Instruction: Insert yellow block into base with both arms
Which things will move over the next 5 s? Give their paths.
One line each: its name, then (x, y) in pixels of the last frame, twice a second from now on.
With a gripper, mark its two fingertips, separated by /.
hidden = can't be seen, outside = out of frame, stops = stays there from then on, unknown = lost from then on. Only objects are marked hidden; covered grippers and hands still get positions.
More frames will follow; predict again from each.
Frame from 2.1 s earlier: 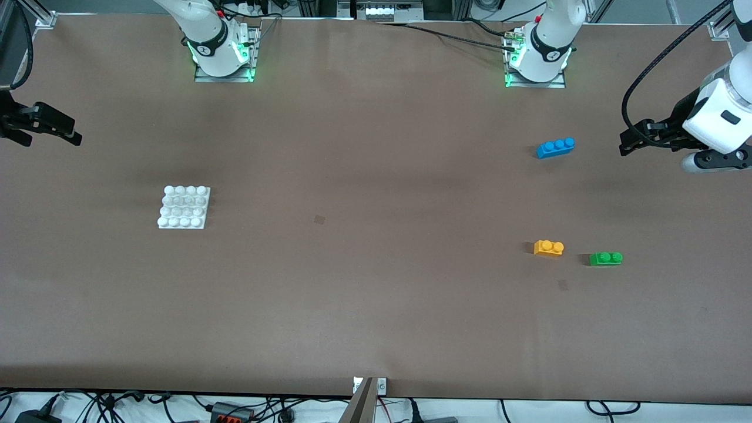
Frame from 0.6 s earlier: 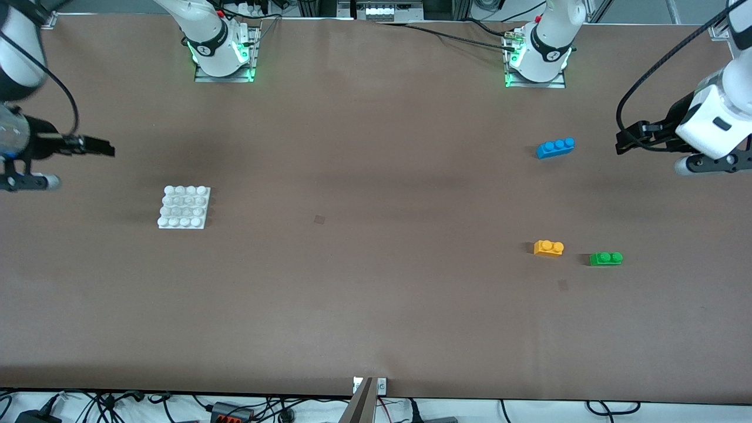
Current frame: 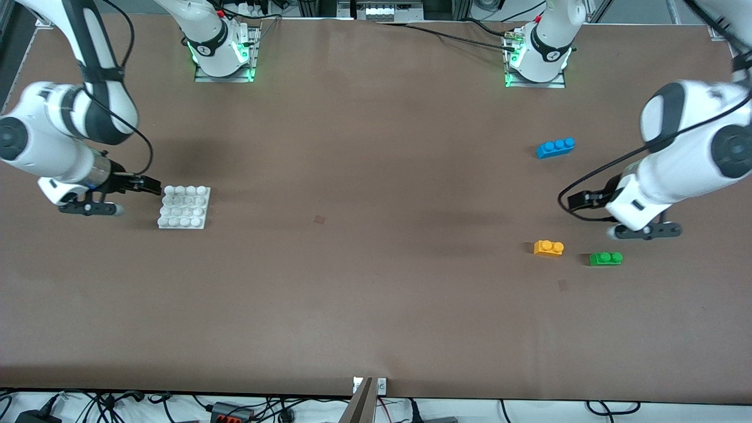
white studded base plate: (184, 207) (184, 207) (184, 207) (183, 207) (182, 207) (182, 208) (205, 209) (249, 205) (301, 205) (356, 208) (371, 206)
robot's left gripper: (571, 208)/(608, 206) (549, 231)/(582, 229) (534, 239)/(565, 240) (536, 241)/(567, 243) (532, 246)/(563, 249) (533, 249)/(564, 251) (532, 248)/(563, 251) (532, 249)/(563, 251) (534, 249)/(559, 251) stops
robot's right gripper: (124, 190)/(156, 191) (151, 201)/(179, 203) (153, 204)/(181, 205) (158, 206)/(181, 206) (158, 206)/(179, 206) (159, 206)/(179, 206) (180, 210)/(199, 208) (225, 208)/(243, 205) (286, 204)/(305, 202) (334, 207)/(353, 206) (366, 203)/(385, 202)

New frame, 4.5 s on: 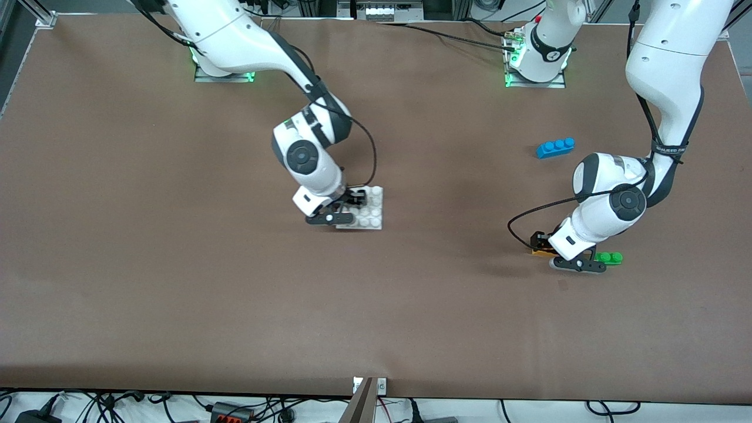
white studded base plate: (360, 208) (371, 206) (383, 203) (390, 202) stops
yellow block: (544, 248) (539, 246) (533, 244) (517, 239) (478, 227) hidden hidden hidden hidden hidden hidden
robot's left gripper: (535, 249)/(558, 252) (534, 249)/(556, 252) (531, 248)/(553, 251) (507, 239)/(530, 242) (471, 229)/(495, 230) (414, 198)/(437, 199) (389, 192)/(411, 193) (381, 193)/(403, 194) stops
robot's right gripper: (337, 207)/(356, 206) (367, 203)/(385, 202) (367, 202)/(391, 200) (354, 197)/(386, 196) (251, 196)/(289, 196) (127, 172)/(169, 168) (79, 148)/(125, 145) (22, 135)/(67, 135) (36, 135)/(84, 134) (44, 119)/(90, 117) (46, 134)/(93, 130)

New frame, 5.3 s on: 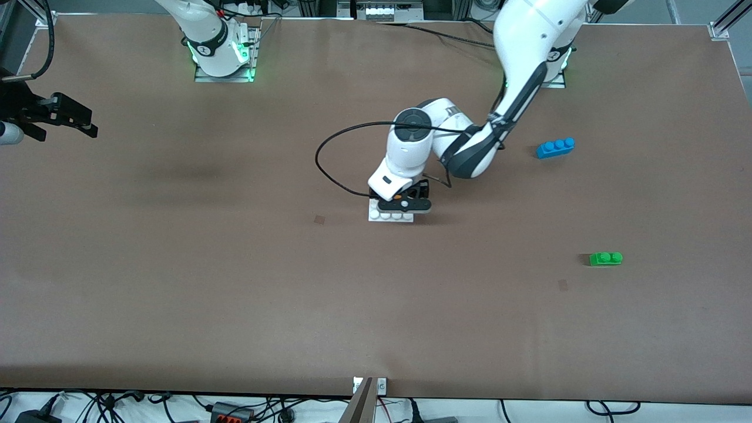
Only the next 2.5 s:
robot's left gripper: (381, 202)/(412, 202) (429, 209)/(464, 210) (497, 201)/(536, 200) (553, 201)/(595, 198) (633, 166)/(679, 164) (621, 162)/(666, 159)

